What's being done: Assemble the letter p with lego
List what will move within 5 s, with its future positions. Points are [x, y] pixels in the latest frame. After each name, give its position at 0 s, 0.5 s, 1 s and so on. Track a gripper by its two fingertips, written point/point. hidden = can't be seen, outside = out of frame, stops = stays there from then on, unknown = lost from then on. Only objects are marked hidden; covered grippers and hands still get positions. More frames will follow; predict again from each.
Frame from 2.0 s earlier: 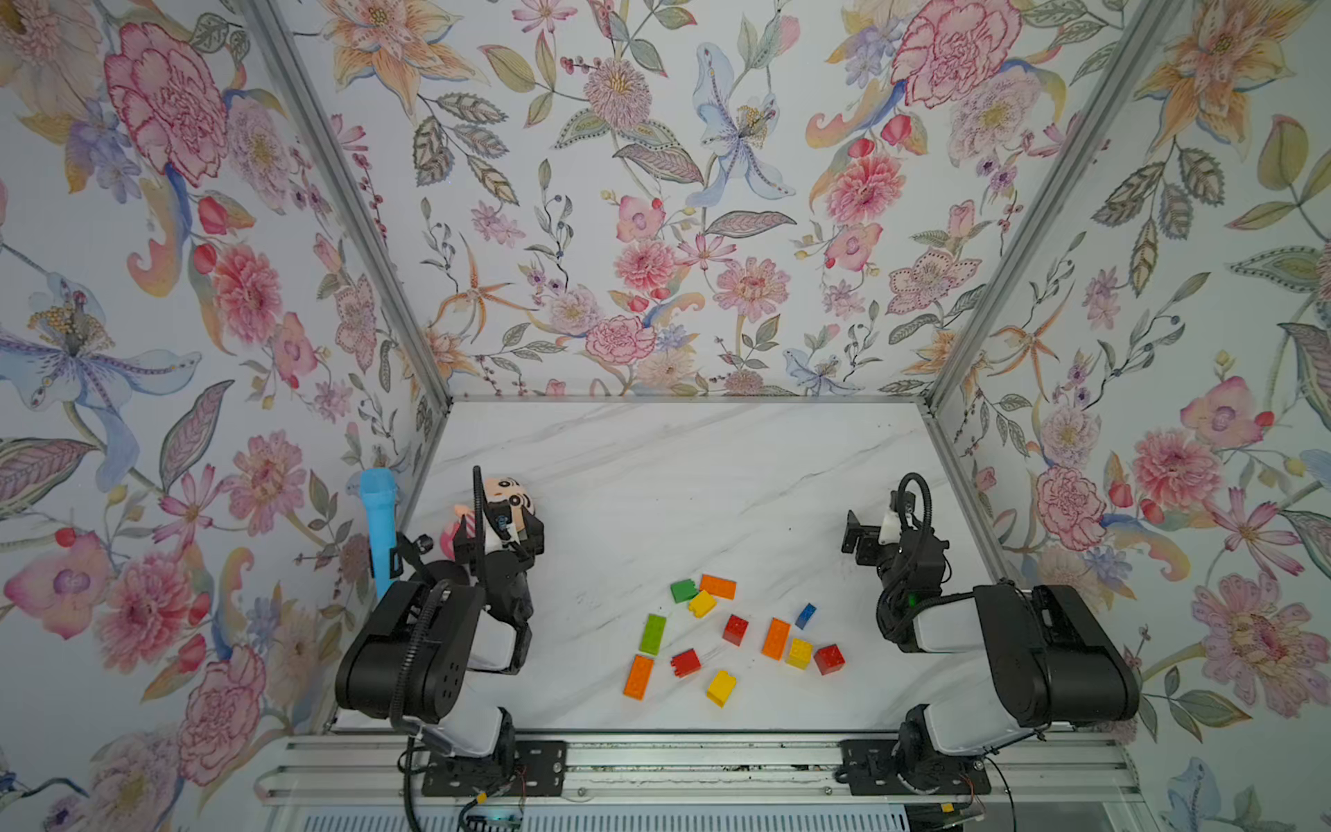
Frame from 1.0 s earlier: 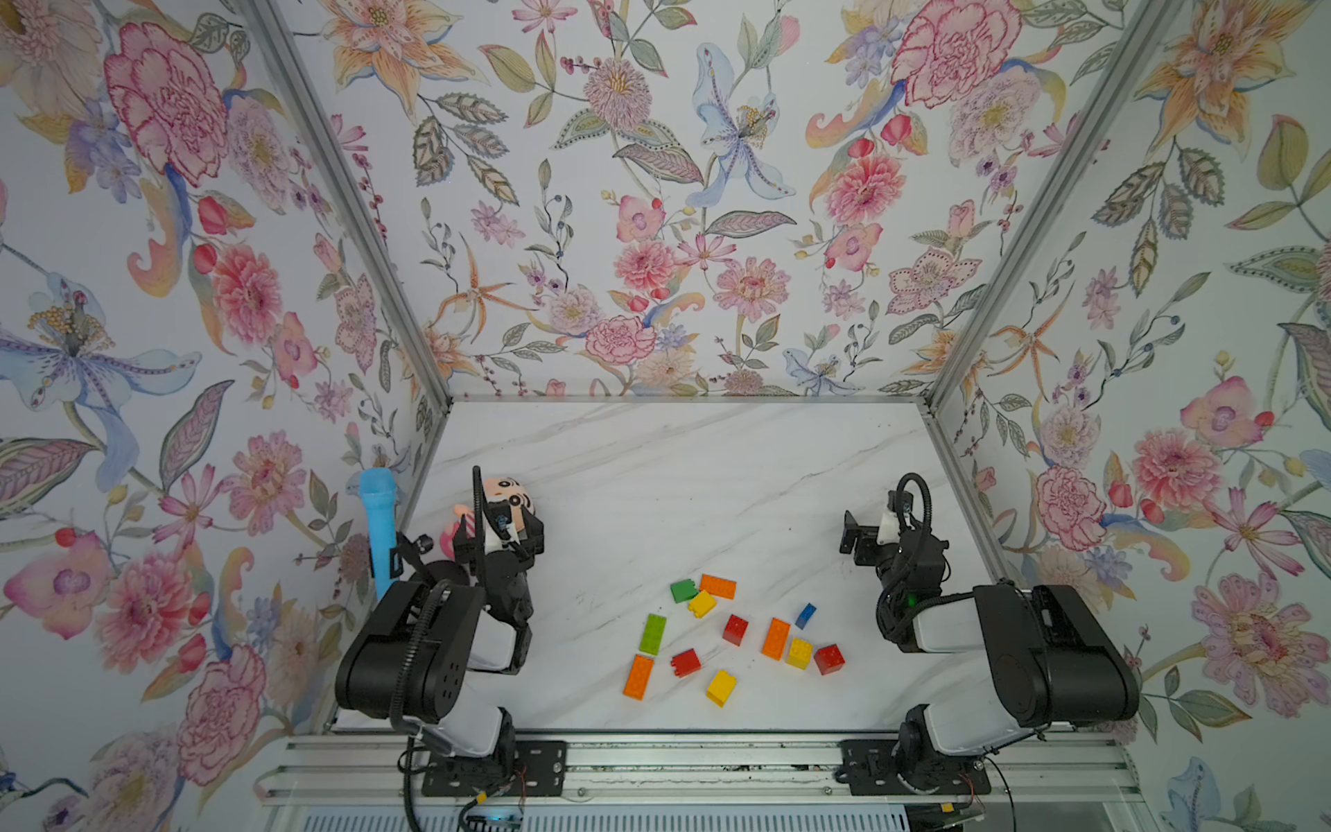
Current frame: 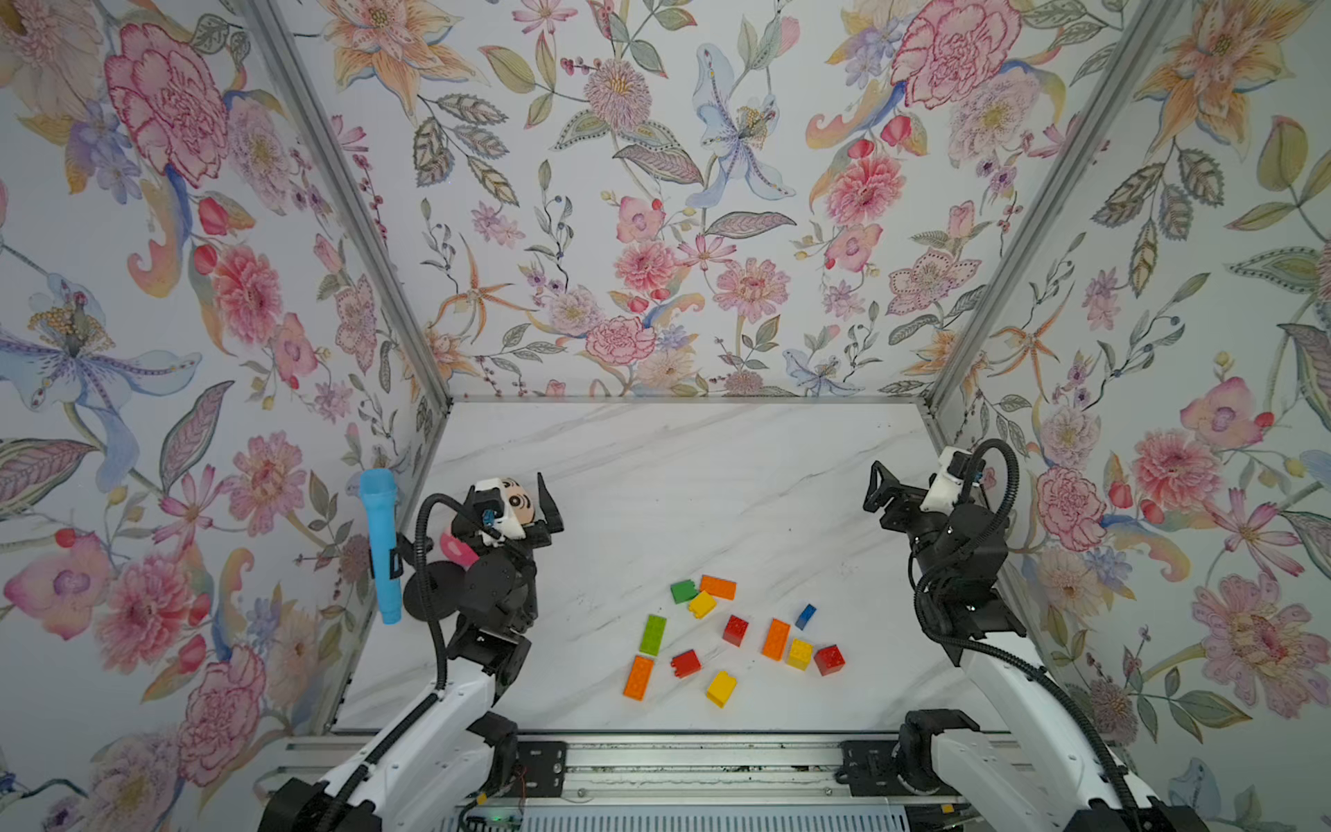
long lime green lego brick: [653, 632] [653, 632] [653, 632] [653, 632] hidden hidden hidden hidden hidden hidden [734, 537]
robot's left gripper: [477, 488]/[540, 476] [515, 548]/[566, 535] [605, 581]/[658, 593] [635, 616]/[674, 631] [646, 632]/[667, 641] [637, 617]/[653, 623] [652, 536]/[667, 542] [701, 508]/[712, 519] [738, 538]/[742, 553] [731, 527]/[736, 552] [724, 519]/[730, 544]
robot's right gripper: [876, 464]/[930, 476] [868, 510]/[912, 530] [835, 518]/[880, 533] stops

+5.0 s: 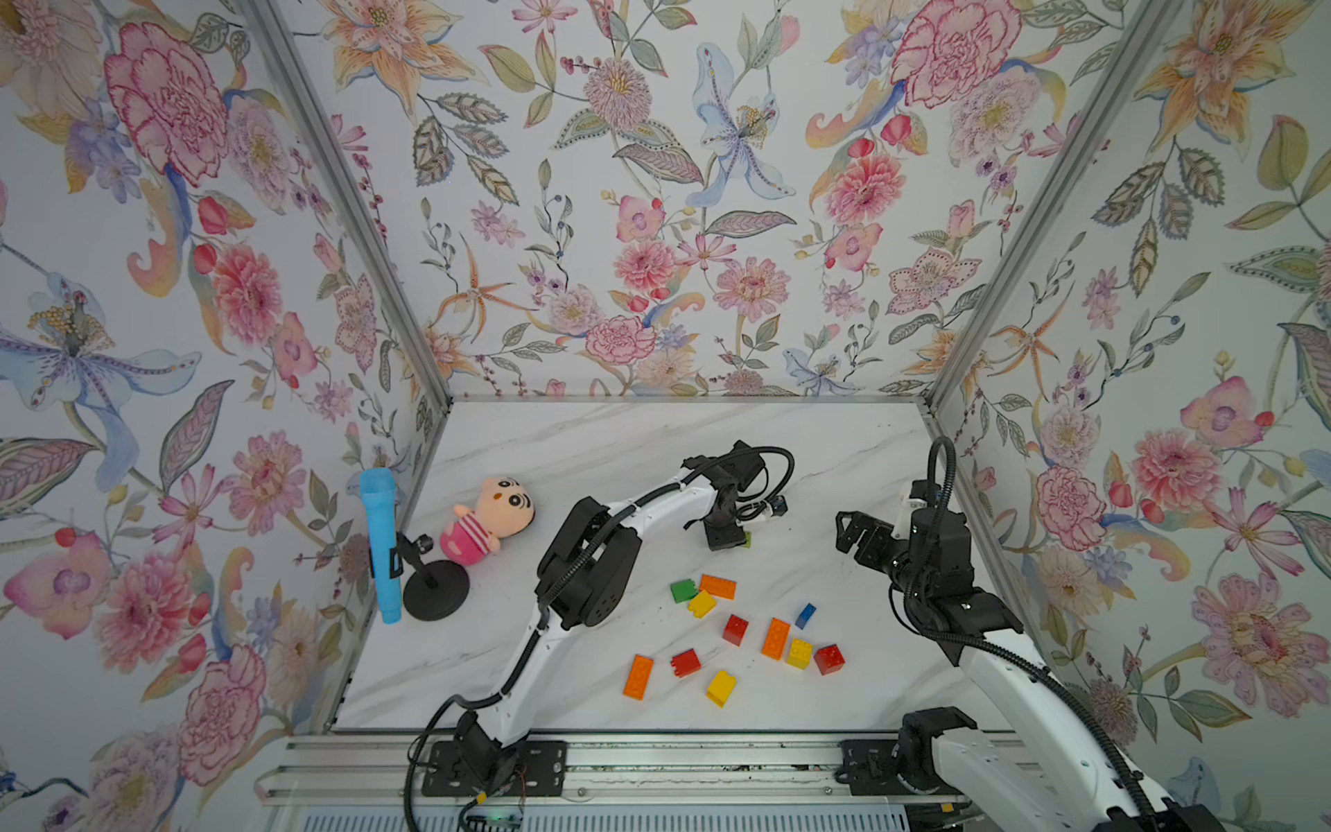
robot's left gripper: [724, 519]/[730, 544] [732, 508]/[741, 539] [725, 512]/[737, 544] [642, 518]/[683, 544] [564, 538]/[618, 550] [555, 543]/[610, 554] [555, 544]/[610, 554] [554, 544]/[609, 554] [554, 544]/[609, 554] [572, 552]/[624, 564] [614, 538]/[661, 547]
robot's right gripper: [839, 516]/[886, 534] [841, 514]/[887, 532] [838, 519]/[885, 537] [813, 559]/[862, 574] [797, 588]/[840, 603] [791, 603]/[825, 615] [799, 609]/[816, 615] [802, 611]/[813, 614] [803, 616]/[812, 618] [803, 547]/[810, 547] [751, 504]/[757, 502]

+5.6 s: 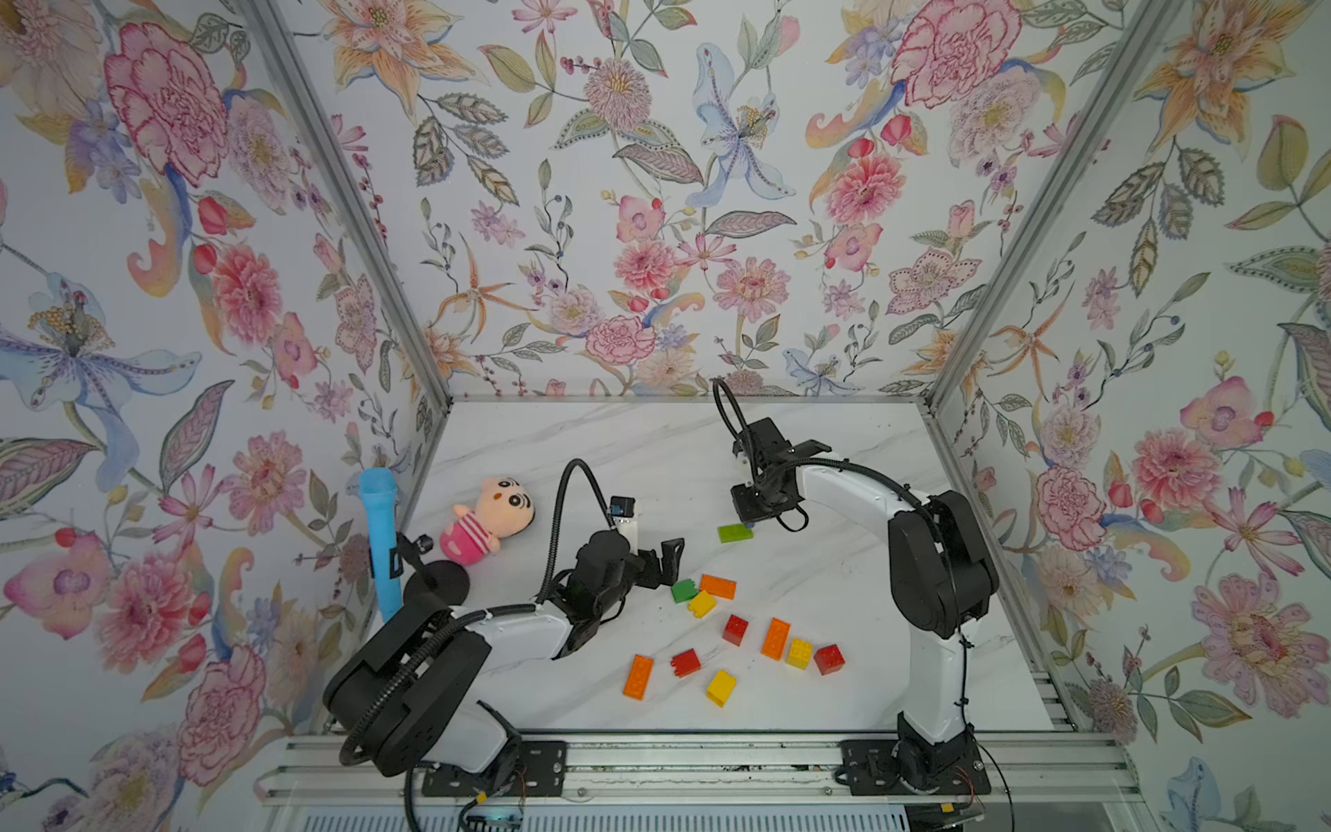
long lime green lego brick: [734, 532] [734, 532] [734, 532] [734, 532] [734, 537] [734, 537] [732, 532] [735, 536] [750, 559] [765, 572] [765, 572]
robot's right gripper: [743, 513]/[749, 512] [741, 518]/[748, 516] [742, 519]/[748, 518] [741, 520]/[748, 518] [743, 523]/[750, 522] [743, 525]/[750, 524] [738, 522]/[745, 521] [737, 523]/[744, 522] [765, 555]/[773, 553] [775, 564]/[786, 563] [769, 559]/[795, 557]

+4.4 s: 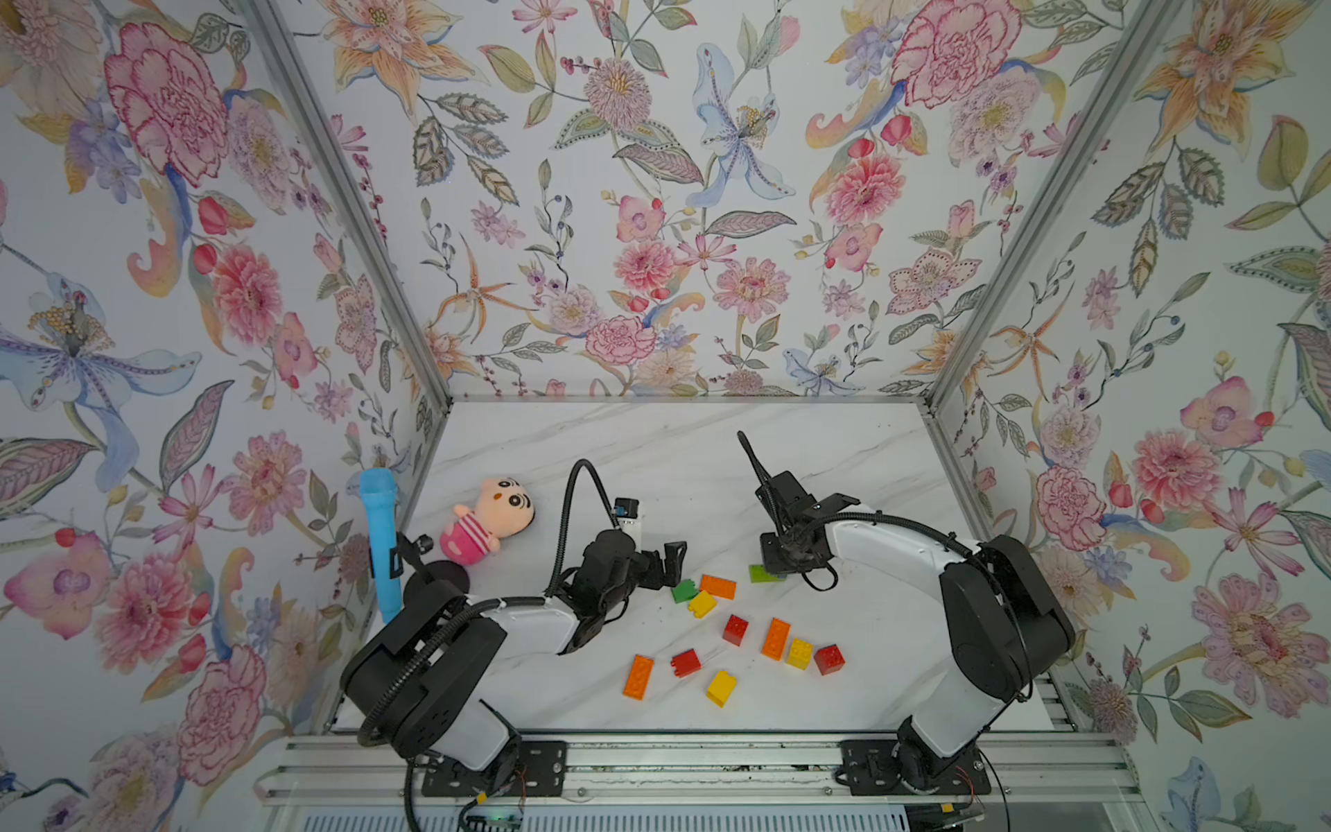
red lego brick: [686, 661] [686, 661] [686, 661] [686, 661] [686, 661] [686, 661] [685, 660] [683, 643] [689, 591] [680, 583] [673, 584]
robot's left gripper: [641, 539]/[686, 545] [637, 540]/[683, 547] [612, 568]/[662, 580] [583, 610]/[638, 618] [519, 604]/[570, 584] [519, 597]/[571, 579] [508, 593]/[558, 573] [510, 593]/[559, 573] [582, 592]/[627, 590] [639, 573]/[670, 584] [665, 574]/[680, 581]
robot's right gripper: [777, 563]/[785, 562] [768, 565]/[793, 563] [766, 572]/[795, 564] [723, 598]/[749, 575] [687, 682]/[693, 640] [685, 681]/[684, 642] [689, 672]/[687, 643] [686, 660]/[685, 642] [689, 597]/[695, 581] [684, 590]/[692, 574] [675, 592]/[683, 576]

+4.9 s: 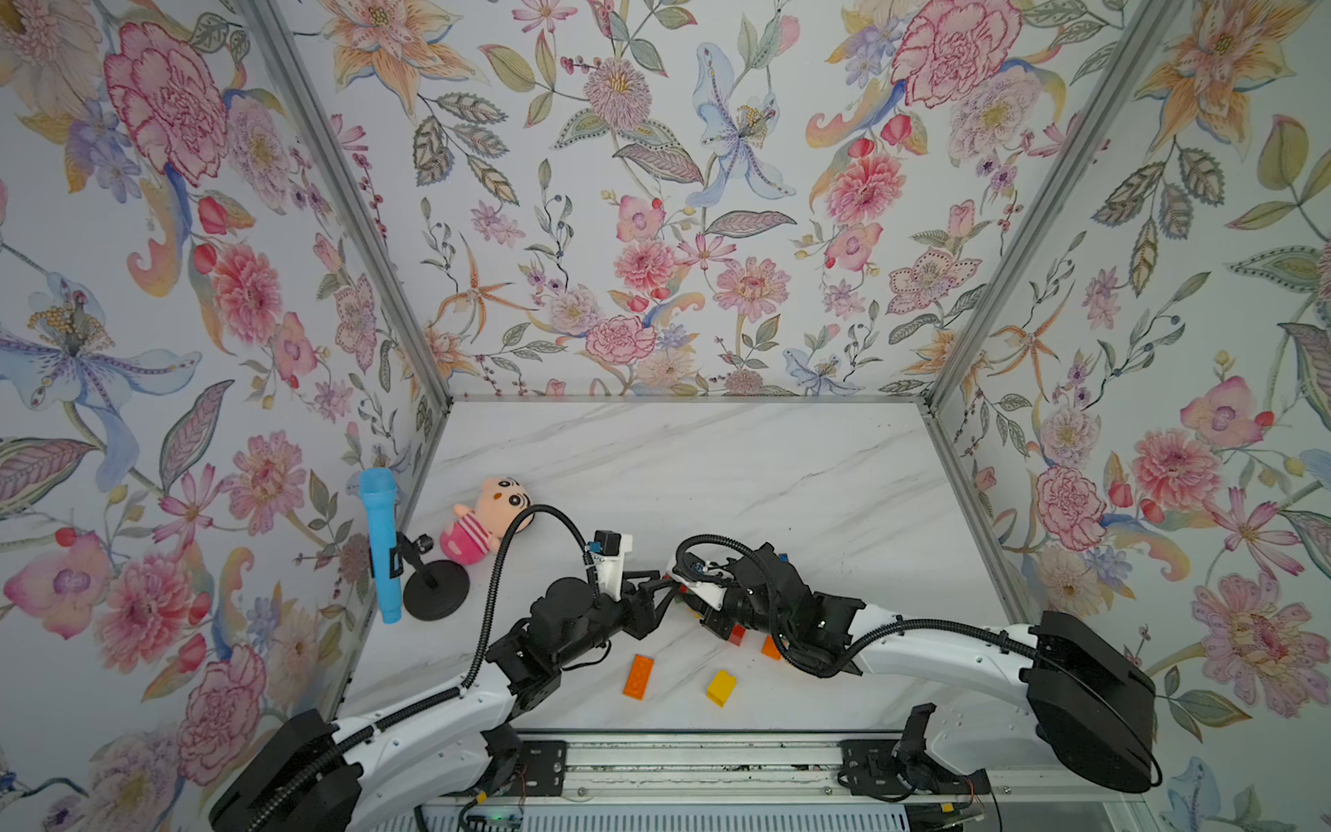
robot's left gripper: [660, 575]/[680, 583] [668, 577]/[678, 581] [672, 577]/[679, 580] [671, 558]/[679, 560] [724, 544]/[733, 545] [745, 554]/[754, 555] stops
robot's right gripper: [675, 592]/[682, 575] [675, 593]/[683, 576] [671, 590]/[679, 573] [694, 588]/[723, 543] [795, 530]/[829, 541] [788, 553]/[814, 577] [771, 547]/[792, 571] [759, 556]/[780, 580] [757, 556]/[776, 579] [790, 541]/[815, 564] [798, 543]/[823, 566]

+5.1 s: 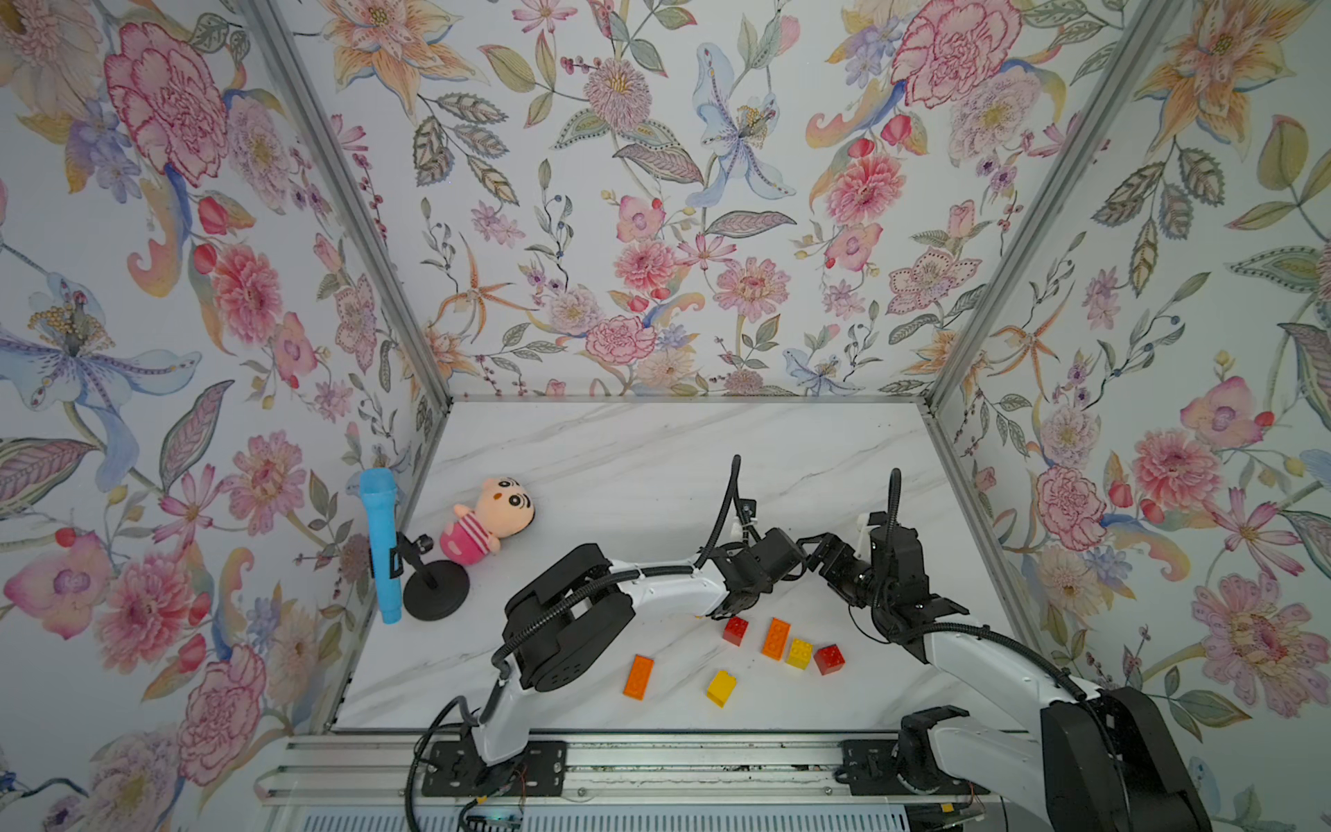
robot's left gripper: [739, 555]/[749, 556] [739, 556]/[748, 556] [737, 557]/[747, 557] [735, 558]/[745, 558] [737, 555]/[747, 555] [733, 550]/[742, 549] [727, 544]/[736, 544] [712, 533]/[721, 534] [706, 528]/[714, 529] [698, 537]/[711, 538] [694, 529]/[717, 531]

